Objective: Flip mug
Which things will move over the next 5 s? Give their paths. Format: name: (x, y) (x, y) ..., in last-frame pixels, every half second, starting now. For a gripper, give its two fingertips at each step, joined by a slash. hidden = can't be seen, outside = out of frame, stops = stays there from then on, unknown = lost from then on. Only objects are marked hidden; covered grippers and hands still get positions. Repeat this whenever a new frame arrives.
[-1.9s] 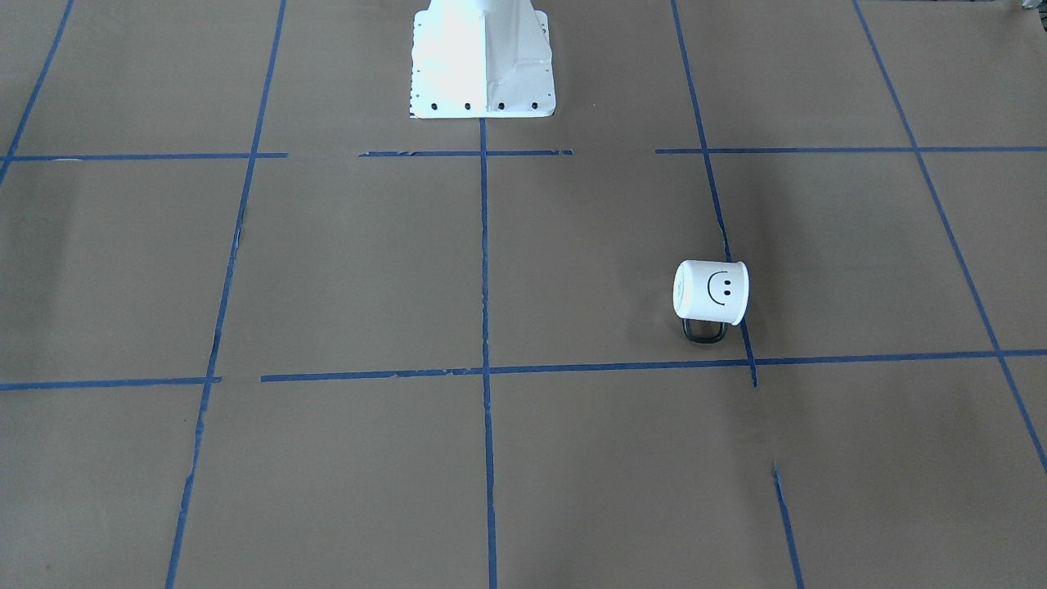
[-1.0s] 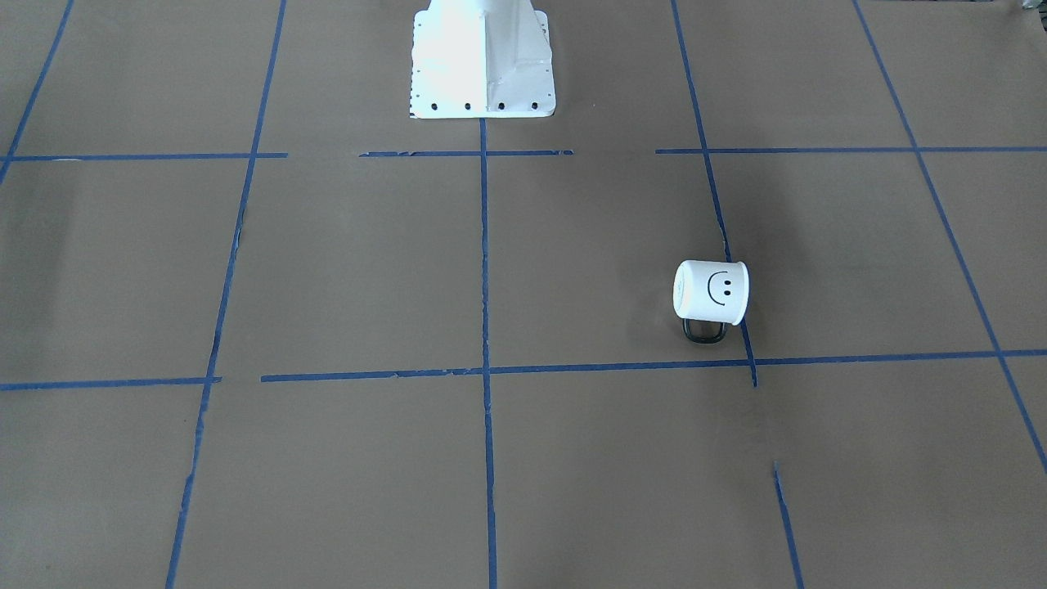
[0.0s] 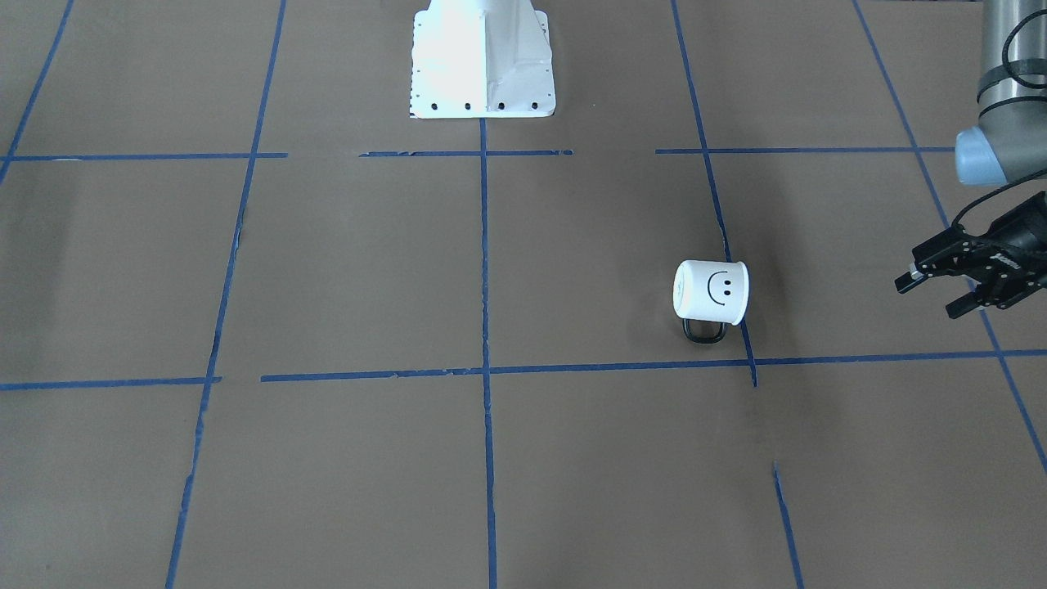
white smiley mug with black handle: (710, 294) (710, 294) (710, 294) (710, 294) (710, 294) (705, 293) (697, 290) (690, 287) (663, 278) (612, 280) (560, 283)
robot's left gripper: (947, 313)/(899, 289) (860, 294)/(824, 274) (798, 292)/(770, 277) (755, 291)/(728, 276) (732, 292)/(705, 276) (716, 290)/(699, 281) (703, 284)/(695, 280) (688, 277)/(686, 277) (661, 269)/(658, 268) (611, 268)/(608, 267) (545, 269)/(541, 269)

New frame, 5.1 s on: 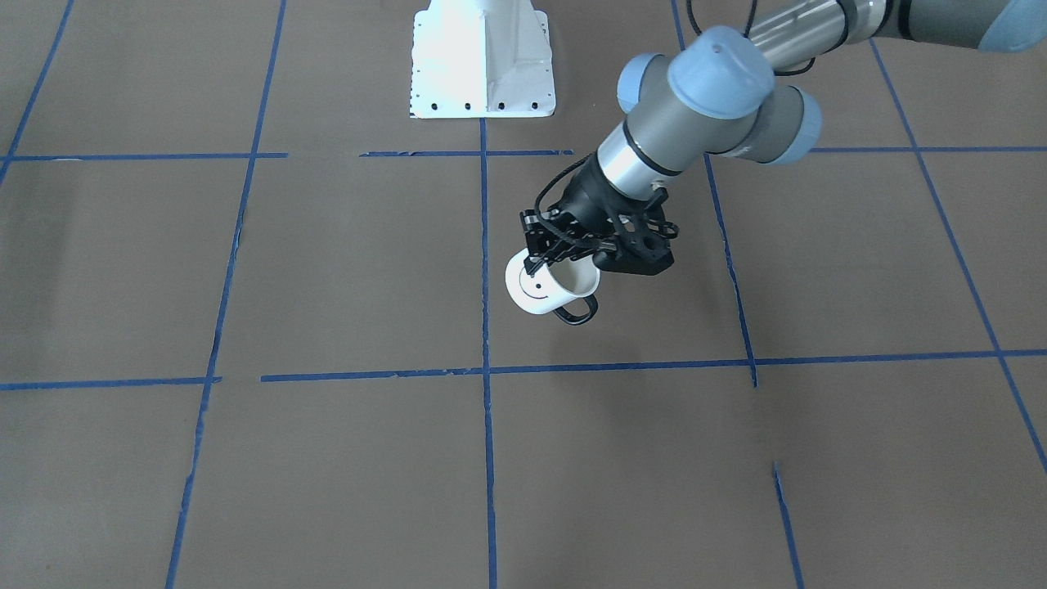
white smiley mug with black handle: (553, 283) (498, 280) stops
robot's left gripper: (534, 270)/(530, 270) (468, 266)/(464, 266) (452, 274)/(448, 274) (462, 273)/(458, 273) (468, 272)/(462, 271) (484, 255)/(427, 248) (530, 256)/(464, 243) (684, 289)/(612, 262) (841, 333)/(766, 306) (996, 324)/(918, 306) outside/(1043, 271)

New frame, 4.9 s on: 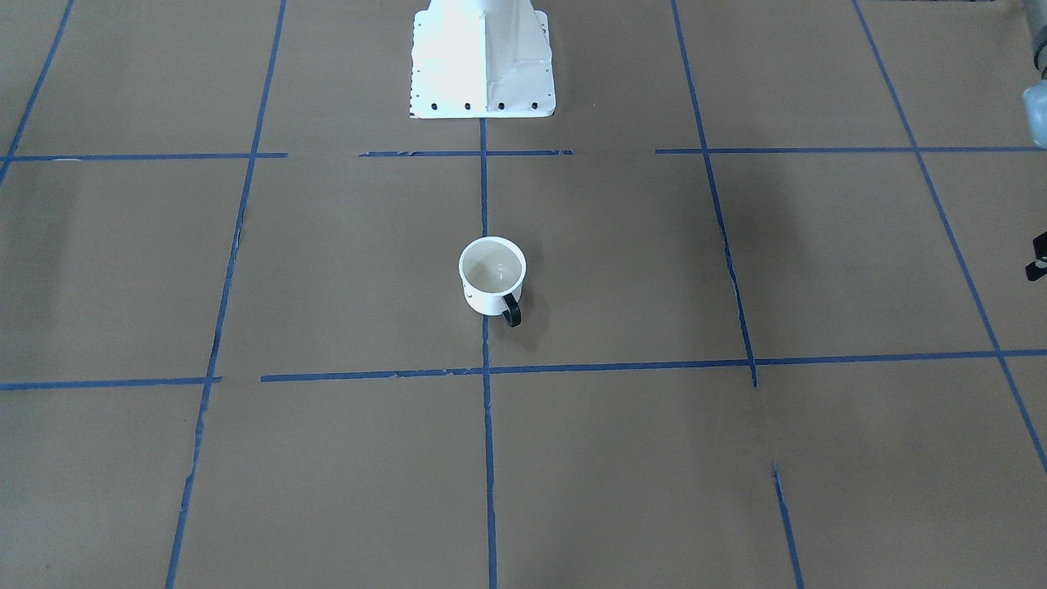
robot's left gripper: outside/(1028, 276) outside outside outside outside stops

